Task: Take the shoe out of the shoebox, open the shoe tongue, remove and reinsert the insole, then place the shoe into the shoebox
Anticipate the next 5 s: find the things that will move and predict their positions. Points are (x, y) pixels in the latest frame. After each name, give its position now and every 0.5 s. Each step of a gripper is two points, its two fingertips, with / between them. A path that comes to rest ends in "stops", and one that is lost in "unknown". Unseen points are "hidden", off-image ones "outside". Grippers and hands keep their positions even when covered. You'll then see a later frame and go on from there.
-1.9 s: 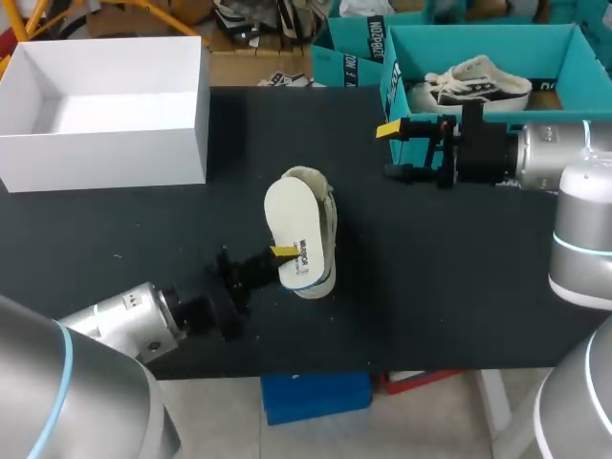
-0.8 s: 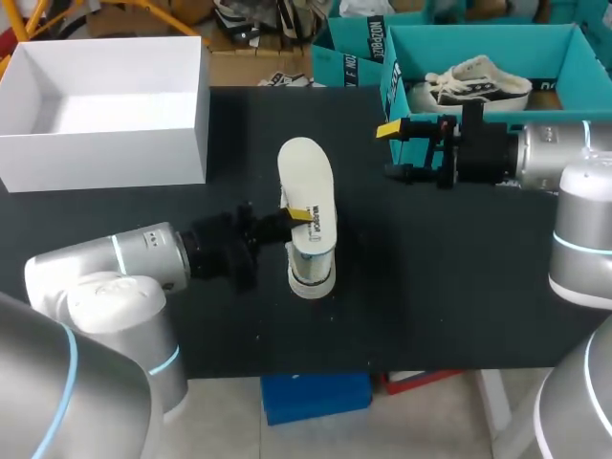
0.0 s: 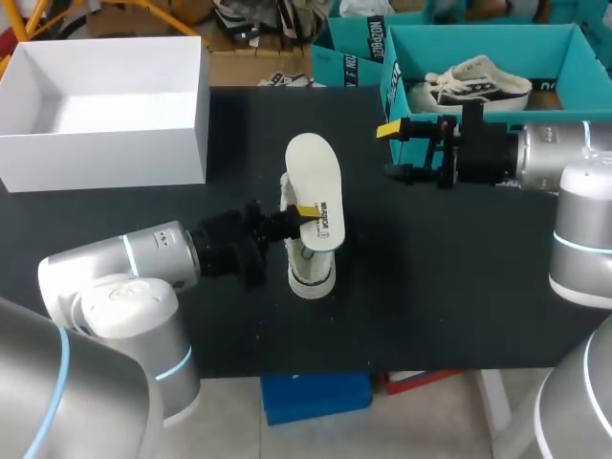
robot's left gripper: (319, 215)/(319, 217) (319, 215)/(319, 217) (319, 215)/(319, 217) (319, 215)/(319, 217) (319, 215)/(319, 217) (319, 215)/(319, 217) (319, 215)/(319, 217) (311, 210)/(309, 223) (287, 199)/(267, 231) (275, 186)/(246, 217) (280, 186)/(243, 213)
robot's right gripper: (377, 134)/(380, 168) (373, 137)/(377, 170) (353, 150)/(357, 184) (330, 160)/(335, 196) (321, 172)/(325, 198) (317, 184)/(319, 199) (317, 193)/(317, 196) stops

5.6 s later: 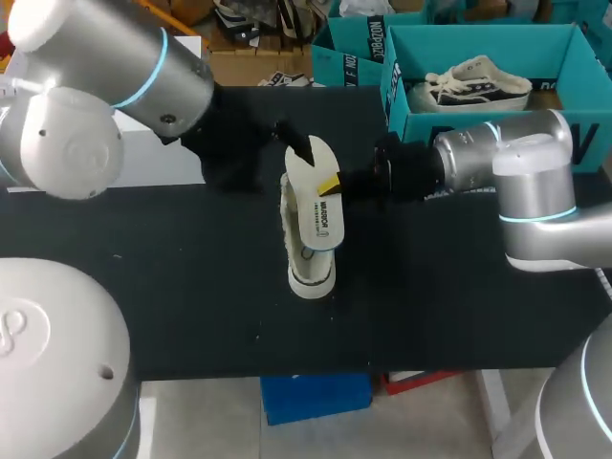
robot's left gripper: (313, 162)/(268, 188) (331, 170)/(278, 189) (336, 170)/(280, 182) (346, 170)/(289, 182) (350, 171)/(294, 181) (344, 151)/(292, 161) (339, 131)/(289, 141) (332, 118)/(285, 129) (333, 115)/(287, 127) (334, 119)/(288, 130) (335, 136)/(286, 147)

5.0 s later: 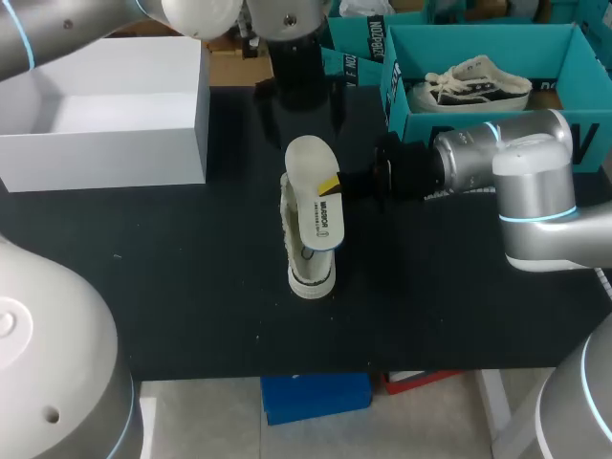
robot's left gripper: (335, 136)/(286, 147) (335, 160)/(284, 173) (339, 189)/(285, 202) (339, 196)/(285, 213) (319, 178)/(268, 201) (278, 172)/(237, 206) (272, 172)/(240, 211) (261, 173)/(237, 212) (261, 178)/(251, 218) (288, 172)/(284, 211) (305, 175)/(302, 196)

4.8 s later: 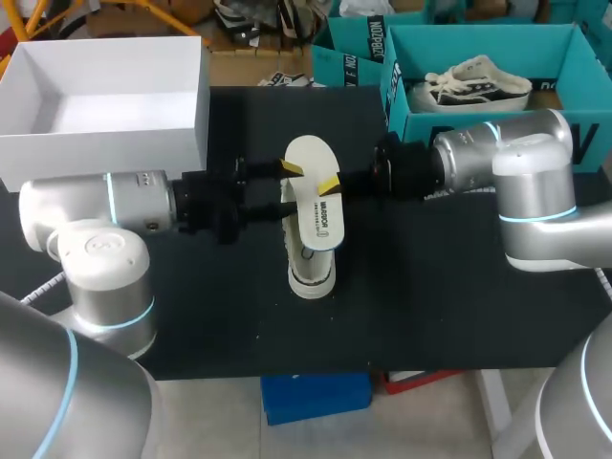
white insole: (316, 192) (316, 192) (315, 195) (310, 207) (286, 235) (270, 266) (270, 282) (271, 288) (281, 281) (294, 269) (300, 262)
robot's left gripper: (302, 174)/(298, 205) (307, 174)/(305, 191) (310, 181)/(310, 184) (305, 192)/(304, 194) (283, 221)/(282, 224) (273, 251)/(272, 253) (276, 264)/(274, 266) (276, 275)/(274, 277) (287, 264)/(285, 266) (298, 255)/(296, 257) (303, 251)/(301, 253)
robot's right gripper: (316, 193)/(317, 196) (316, 193)/(317, 196) (317, 193)/(317, 196) (321, 176)/(330, 203) (350, 177)/(367, 215) (381, 189)/(404, 229) (405, 198)/(430, 239) (414, 199)/(440, 240) stops

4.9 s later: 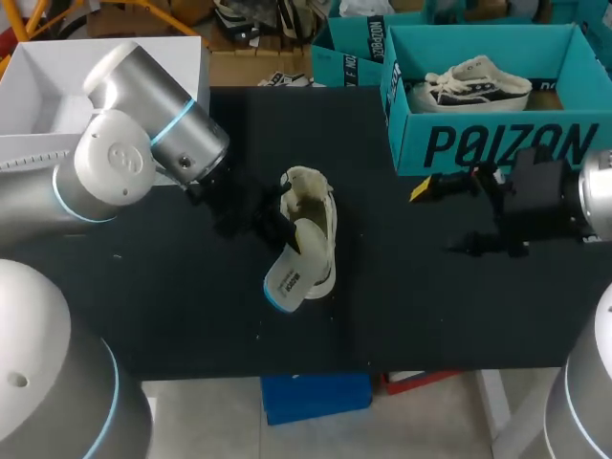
white insole: (298, 264) (303, 257) (305, 255) (303, 257) (305, 257) (305, 257) (306, 256) (307, 254) (307, 250) (308, 247) (307, 242)
robot's left gripper: (302, 252)/(300, 253) (308, 244)/(306, 245) (308, 241)/(306, 242) (315, 237)/(303, 247) (319, 241)/(300, 255) (314, 249)/(298, 260) (309, 256)/(295, 266) (303, 263)/(301, 265) (303, 258)/(302, 259) (304, 252)/(302, 253) (302, 242)/(301, 243)

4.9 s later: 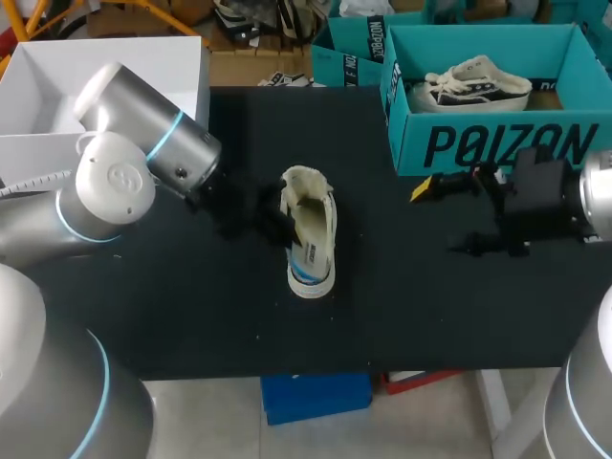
robot's left gripper: (303, 244)/(301, 245) (306, 240)/(300, 245) (313, 245)/(300, 257) (310, 253)/(302, 260) (307, 257)/(305, 259) (305, 251)/(303, 253) (305, 246)/(303, 248) (310, 248)/(305, 252) (305, 226)/(285, 240) (295, 244)/(294, 244) (298, 256)/(298, 256)

